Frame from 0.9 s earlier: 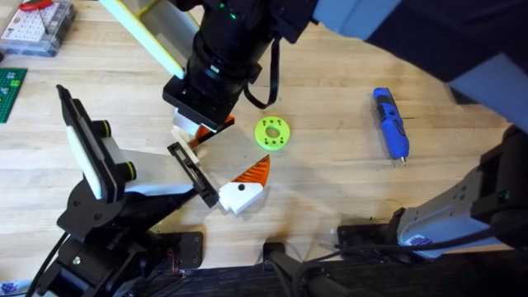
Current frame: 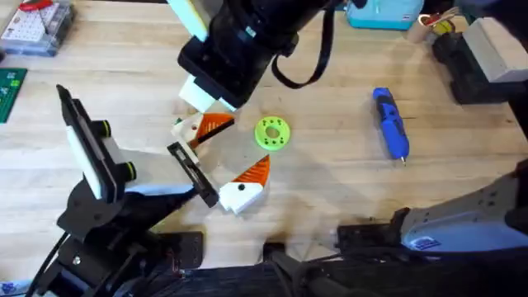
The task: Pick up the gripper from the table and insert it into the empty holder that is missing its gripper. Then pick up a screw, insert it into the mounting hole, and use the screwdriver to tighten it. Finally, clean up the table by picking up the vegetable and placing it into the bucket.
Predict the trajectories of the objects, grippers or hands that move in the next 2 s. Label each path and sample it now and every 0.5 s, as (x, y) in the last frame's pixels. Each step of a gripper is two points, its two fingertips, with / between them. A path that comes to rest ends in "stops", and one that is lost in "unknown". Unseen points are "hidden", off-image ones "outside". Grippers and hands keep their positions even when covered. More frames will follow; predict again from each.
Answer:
right gripper: (207, 99)/(212, 101) (201, 107)/(206, 110) (199, 113)/(203, 116) (199, 117)/(203, 119) (197, 120)/(202, 122)

